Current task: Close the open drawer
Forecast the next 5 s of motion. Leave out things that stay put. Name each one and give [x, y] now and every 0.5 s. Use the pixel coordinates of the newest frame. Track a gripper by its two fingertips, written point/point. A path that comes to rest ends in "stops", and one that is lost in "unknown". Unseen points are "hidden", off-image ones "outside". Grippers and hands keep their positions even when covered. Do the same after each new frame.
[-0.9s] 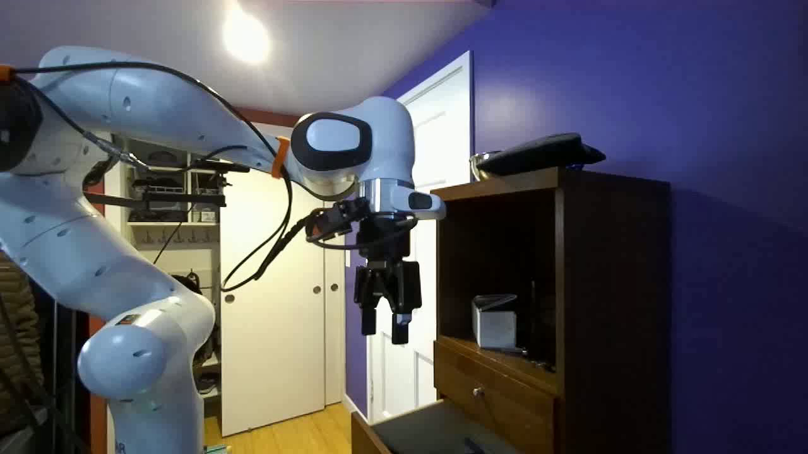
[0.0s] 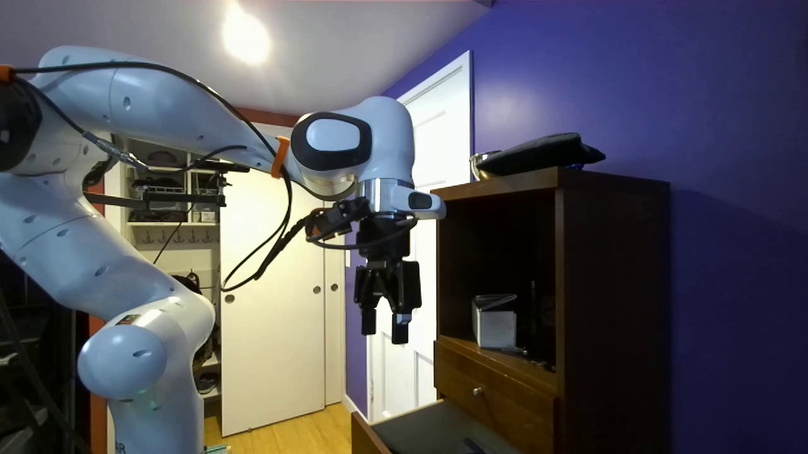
dark wooden drawer: [432, 441] [432, 441] [432, 441] [432, 441] [432, 441] [432, 441] [432, 441] [440, 441] [456, 441] [474, 442] [478, 443]
gripper: [400, 343]/[371, 335] [400, 343]/[371, 335] [395, 354]/[365, 345] [385, 401]/[365, 387] [379, 417]/[365, 398] [370, 453]/[359, 426] outside/[356, 436] outside/[356, 446] outside [458, 452]/[438, 428] outside/[399, 437]

